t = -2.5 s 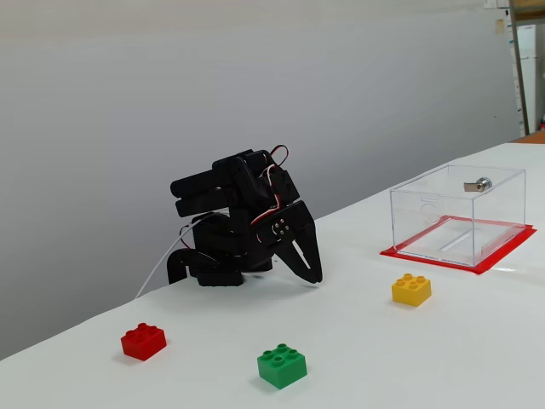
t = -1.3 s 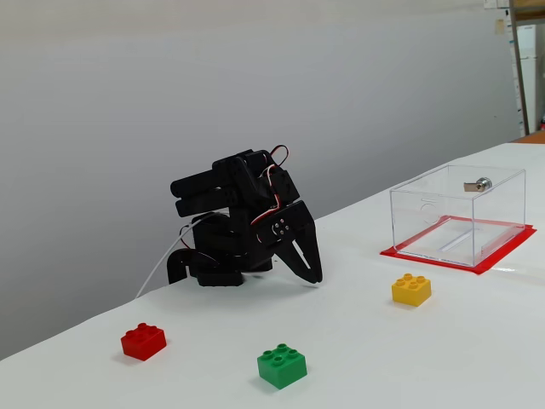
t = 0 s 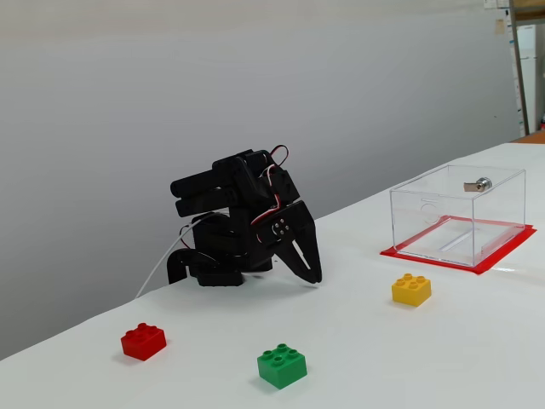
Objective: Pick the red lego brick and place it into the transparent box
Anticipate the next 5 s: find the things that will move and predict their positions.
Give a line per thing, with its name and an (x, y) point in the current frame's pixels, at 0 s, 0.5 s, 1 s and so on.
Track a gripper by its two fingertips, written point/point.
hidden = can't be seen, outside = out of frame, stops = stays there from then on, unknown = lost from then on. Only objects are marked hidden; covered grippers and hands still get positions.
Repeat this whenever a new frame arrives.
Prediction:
gripper: (312, 277)/(312, 277) (321, 262)/(321, 262) (297, 245)/(297, 245) (257, 244)/(257, 244) (231, 241)/(231, 241) (193, 263)/(193, 263) (163, 292)/(163, 292) (137, 306)/(136, 306) (148, 311)/(127, 309) (161, 314)/(136, 312) (158, 318)/(116, 314)

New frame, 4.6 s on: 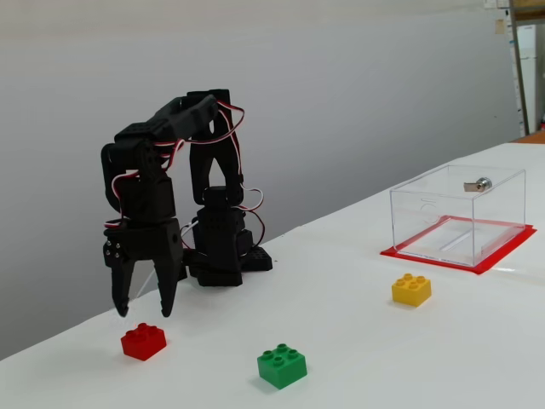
red lego brick: (143, 342) (143, 342) (143, 342) (143, 342) (143, 337) (143, 319) (148, 251) (191, 192) (279, 170) (367, 148) (403, 143)
gripper: (161, 313)/(131, 311) (155, 326)/(114, 321) (156, 337)/(115, 331) (161, 340)/(120, 335) (164, 342)/(144, 339) (155, 331)/(134, 329) (158, 275)/(133, 274) (202, 225)/(173, 227) (293, 207)/(266, 212) (376, 177)/(362, 183) (402, 148)/(402, 152)

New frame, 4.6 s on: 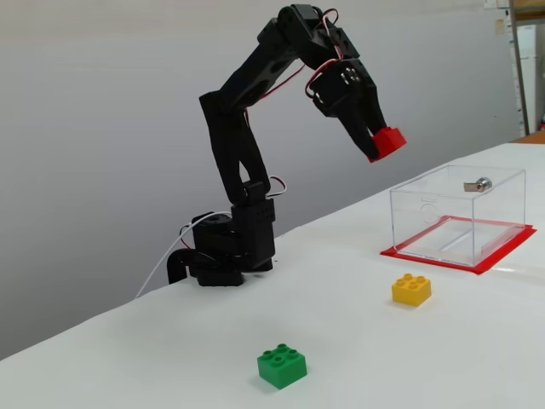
red lego brick: (385, 144) (408, 143) (431, 141) (450, 151) (459, 158) (456, 158) (465, 184) (475, 210) (483, 230) stops
gripper: (386, 169)/(376, 174) (402, 145)/(404, 149) (414, 157)/(421, 160) (429, 164)/(439, 167) (437, 172)/(447, 175) (433, 172)/(443, 174) (433, 171)/(450, 175) (438, 162)/(438, 162) (435, 126)/(436, 126) (422, 85)/(422, 85) (388, 60)/(388, 61)

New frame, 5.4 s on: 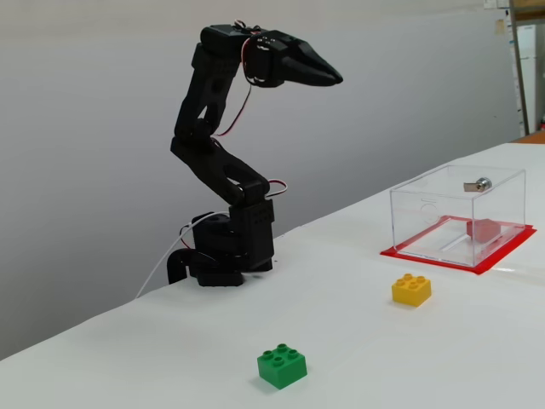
gripper: (347, 98)/(347, 98) (328, 143)/(327, 143) (327, 194)/(327, 194) (334, 232)/(334, 232) (343, 265)/(342, 266) (321, 278)/(321, 278) (310, 279)/(310, 279) stops

